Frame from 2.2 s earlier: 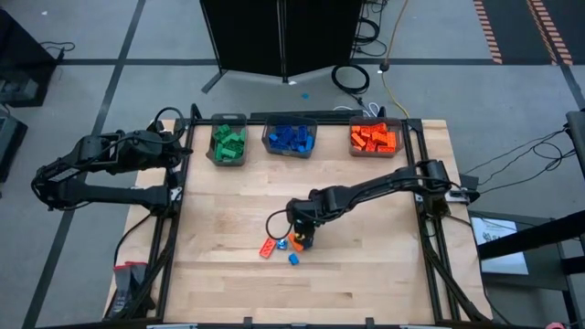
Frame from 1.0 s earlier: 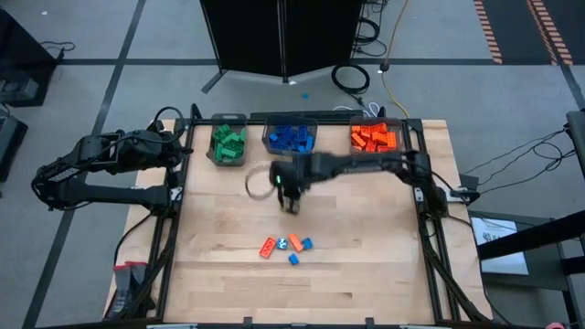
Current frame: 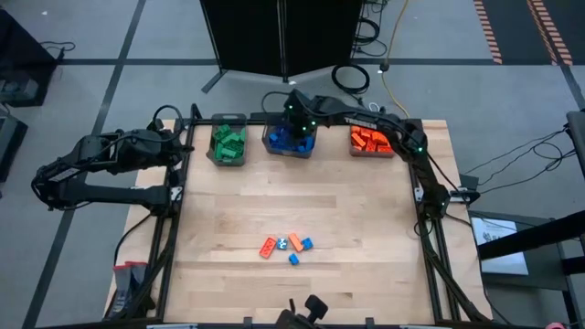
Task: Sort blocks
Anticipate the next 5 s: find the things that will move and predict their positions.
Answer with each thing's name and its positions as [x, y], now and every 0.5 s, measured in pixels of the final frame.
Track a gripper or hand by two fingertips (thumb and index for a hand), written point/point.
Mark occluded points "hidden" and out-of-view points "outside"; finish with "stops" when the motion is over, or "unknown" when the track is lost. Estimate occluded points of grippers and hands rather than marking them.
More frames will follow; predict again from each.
robot's right gripper: [292, 136]/[294, 133] [288, 140]/[295, 132] [276, 122]/[281, 111] [310, 183]/[311, 170] [312, 232]/[311, 219] [288, 241]/[288, 228] [285, 235]/[292, 223] [292, 243]/[299, 233] [292, 236]/[294, 233] [299, 188]/[301, 184] [344, 109]/[347, 106]

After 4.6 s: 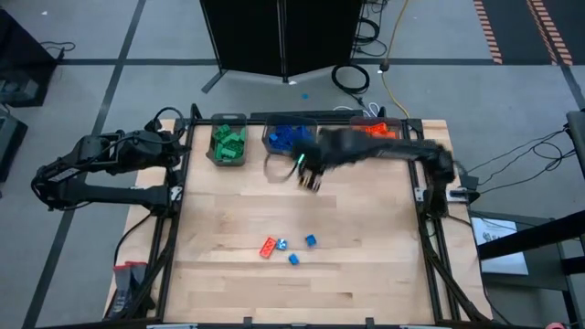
narrow orange block: hidden [371, 111] [370, 116] [369, 122] [367, 129] [366, 134] stops
robot's right gripper: [307, 169]/[309, 164] [351, 104]/[354, 101] [362, 118]/[366, 116] [364, 122]/[367, 121] [365, 127]/[369, 126] [364, 131]/[368, 130] [360, 132]/[368, 129] [359, 122]/[366, 119] [358, 108]/[365, 105] [333, 120]/[339, 115] [319, 145]/[323, 138]

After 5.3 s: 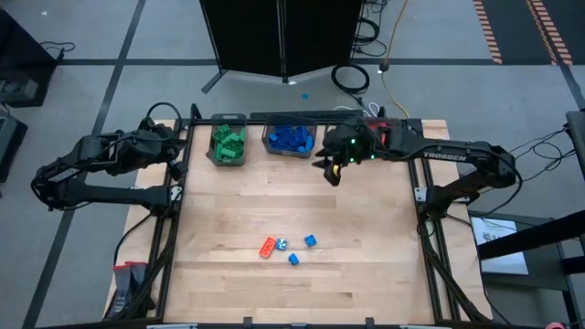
robot's right gripper: [312, 163]/[315, 155] [305, 195]/[306, 186] [305, 221]/[305, 212] [309, 237]/[308, 228] [314, 241]/[312, 226] [315, 244]/[311, 227] [313, 248]/[309, 231] [311, 249]/[307, 233] [311, 247]/[308, 236] stops

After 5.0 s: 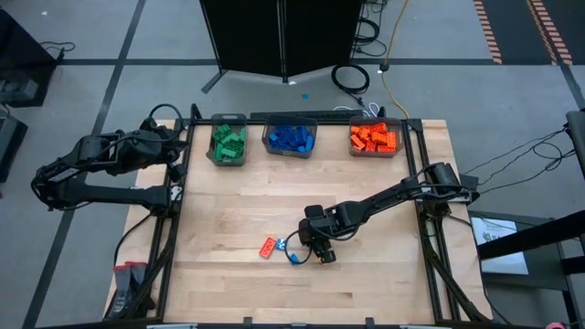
robot's right gripper: [310, 244]/[308, 237] [311, 242]/[309, 234] [307, 236]/[305, 229] [298, 218]/[296, 210] [293, 193]/[291, 186] [295, 177]/[293, 169] [291, 158]/[291, 150] [294, 144]/[294, 136] [293, 126]/[295, 119] [294, 120]/[296, 113] [295, 129]/[297, 122]

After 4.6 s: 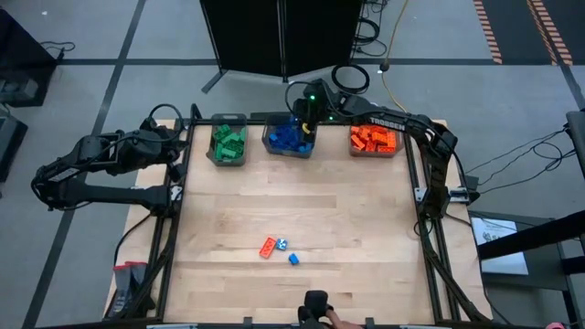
small blue block: [295, 122] [297, 126] [299, 131] [300, 133] [300, 134] [300, 134] [300, 134] [300, 134] hidden hidden [300, 134]
human hand: [322, 324]/[328, 311] [325, 323]/[332, 311] [329, 322]/[335, 311] [331, 321]/[337, 311] [331, 321]/[339, 310] [332, 321]/[340, 308] [329, 322]/[337, 310] [326, 324]/[334, 313] outside outside outside
robot's right gripper: [294, 121]/[296, 114] [295, 130]/[297, 123] [305, 138]/[306, 132] [306, 137]/[307, 131] [306, 138]/[308, 132] [306, 140]/[308, 130] [305, 139]/[307, 128] [301, 140]/[303, 128] [290, 133]/[292, 121] [286, 151]/[286, 139] [278, 176]/[277, 163]

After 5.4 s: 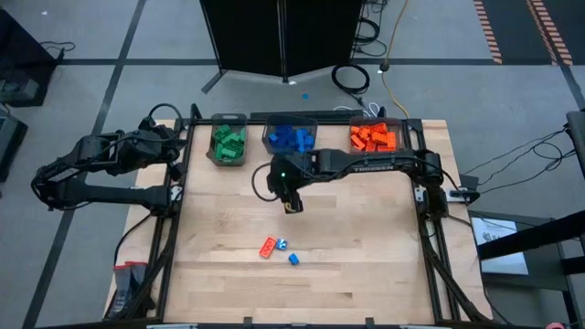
robot's right gripper: [276, 193]/[274, 180] [275, 212]/[274, 199] [274, 231]/[274, 218] [275, 243]/[276, 230] [278, 246]/[280, 234] stops

